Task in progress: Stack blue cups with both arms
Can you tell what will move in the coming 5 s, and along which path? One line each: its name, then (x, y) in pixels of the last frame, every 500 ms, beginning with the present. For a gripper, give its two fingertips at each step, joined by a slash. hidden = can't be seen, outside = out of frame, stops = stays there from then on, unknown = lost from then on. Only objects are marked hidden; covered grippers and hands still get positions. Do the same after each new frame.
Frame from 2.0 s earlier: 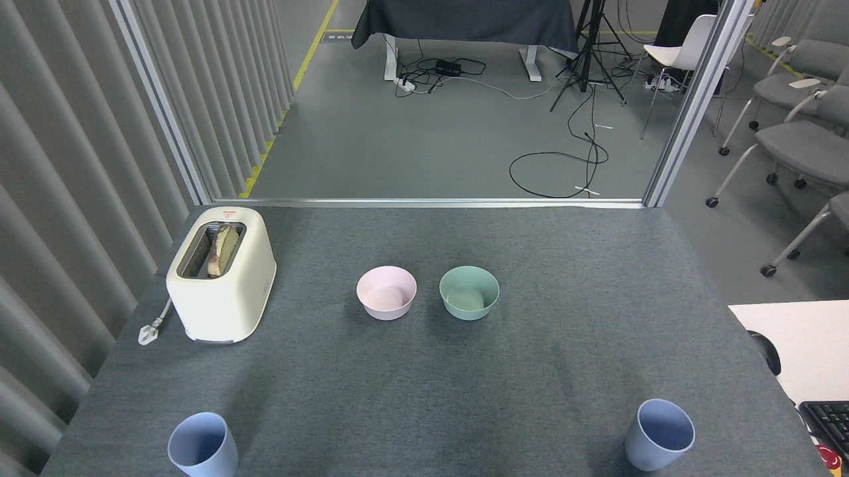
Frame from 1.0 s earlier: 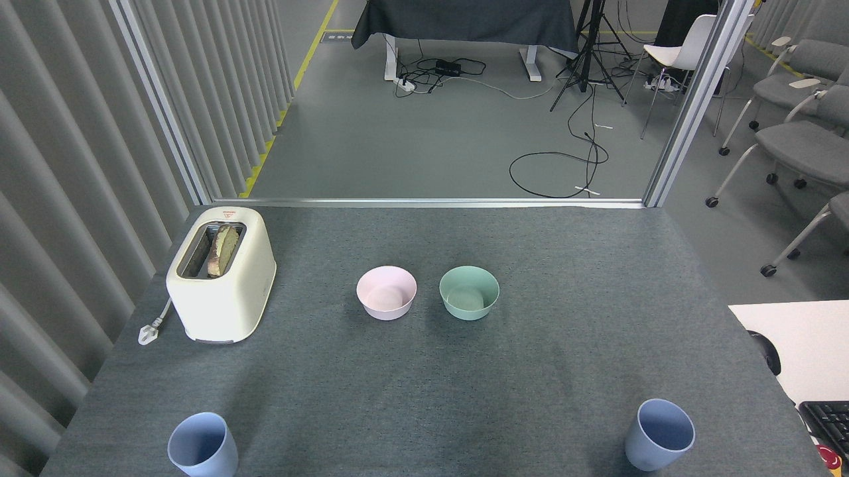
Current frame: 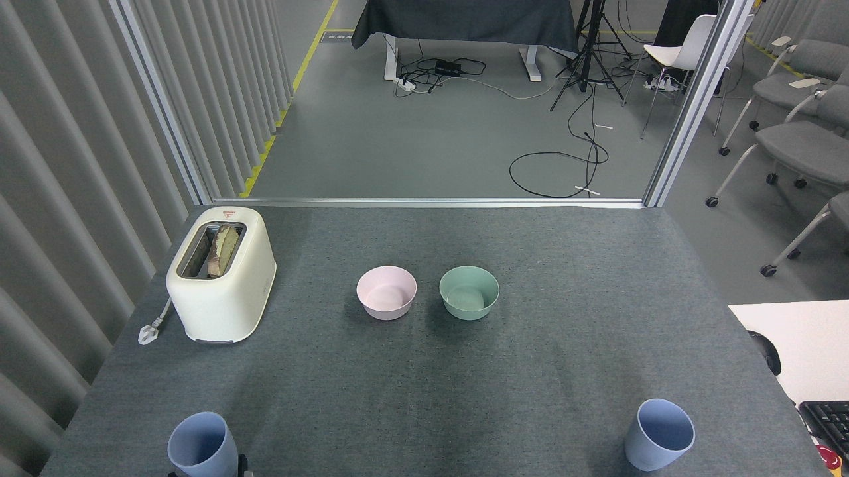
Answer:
blue cup: (203, 447) (203, 447) (203, 447) (196, 444) (231, 432) (365, 416) (397, 406) (413, 417) stops
robot's left gripper: (183, 476)/(246, 459) (185, 462)/(247, 446) (183, 460)/(245, 444) (178, 455)/(228, 440) (220, 433)/(258, 426) (367, 407)/(402, 416) (393, 402)/(426, 414) (395, 412)/(446, 433) (393, 428)/(446, 449) (372, 461)/outside outside

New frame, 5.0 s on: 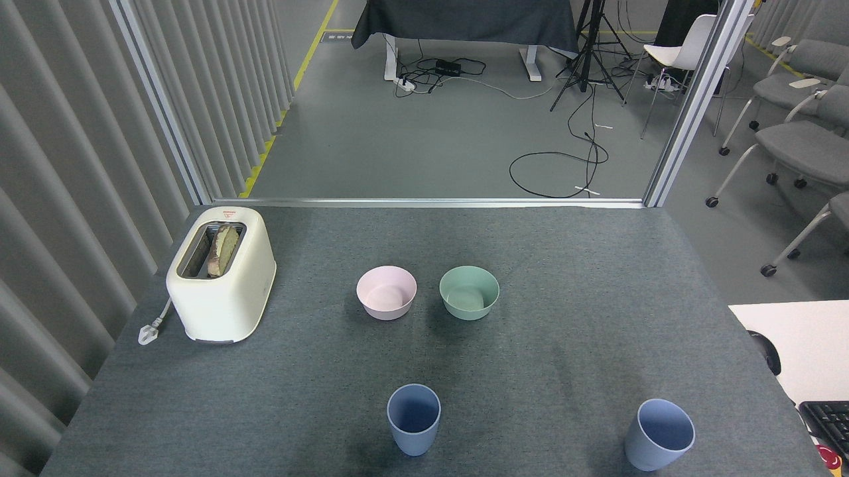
blue cup: (659, 435) (659, 435) (659, 435) (660, 434) (661, 432) (661, 425) (591, 357) (436, 346) (408, 372) (410, 387) (415, 393)
robot's left gripper: outside outside (270, 475)/outside stops
robot's right gripper: outside (681, 476)/(623, 473) (682, 457)/(624, 455) (683, 444)/(626, 443) (683, 427)/(627, 426) (668, 417)/(631, 417) (603, 342)/(567, 350) (432, 322)/(396, 343) (412, 357)/(375, 381) (416, 366)/(379, 390) (422, 375)/(385, 397)

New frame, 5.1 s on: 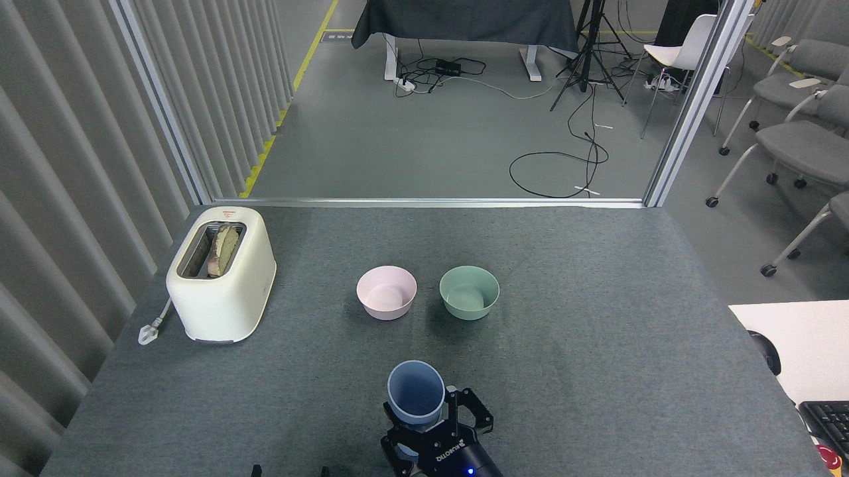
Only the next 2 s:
robot's right gripper: (424, 376)/(386, 398) (436, 381)/(384, 412) (434, 347)/(379, 379) (562, 368)/(507, 384) (616, 464)/(559, 472)

